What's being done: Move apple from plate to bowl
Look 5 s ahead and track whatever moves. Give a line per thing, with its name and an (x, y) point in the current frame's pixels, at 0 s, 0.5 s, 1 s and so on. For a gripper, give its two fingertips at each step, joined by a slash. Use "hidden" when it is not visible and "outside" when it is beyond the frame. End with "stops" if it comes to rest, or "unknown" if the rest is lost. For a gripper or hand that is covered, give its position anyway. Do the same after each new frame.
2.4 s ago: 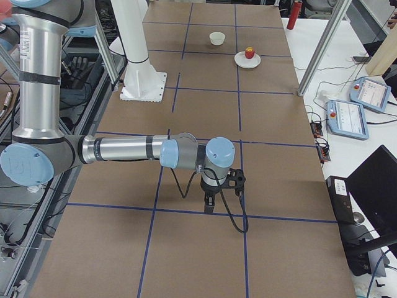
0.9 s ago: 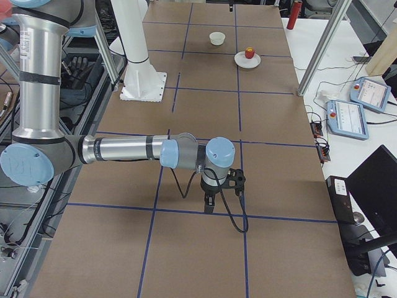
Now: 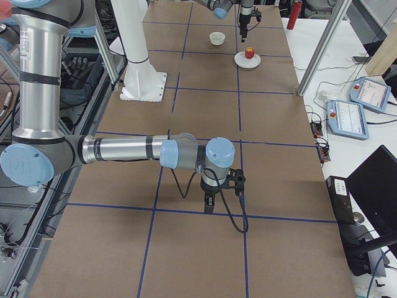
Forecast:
red apple: (249, 53) (249, 53) (249, 53) (249, 53) (249, 53) (249, 53) (251, 51) (251, 46) (243, 35) (229, 31) (218, 29)
robot's left gripper: (240, 38)/(241, 45) (247, 47)/(249, 53) (247, 51)/(248, 58) (246, 53)/(247, 60) (246, 54)/(247, 60) (247, 54)/(248, 60) (247, 55)/(248, 60) (251, 48)/(252, 53) (240, 35)/(240, 40) (222, 27)/(223, 31) (216, 32)/(216, 36)

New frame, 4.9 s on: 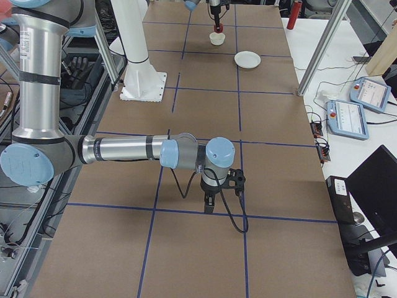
red apple: (218, 28) (218, 32) (218, 36) stops
robot's left gripper: (217, 30)/(217, 35) (215, 35)/(215, 39) (216, 35)/(216, 41) (216, 34)/(215, 39) (224, 18)/(221, 23) outside/(223, 5) outside stops

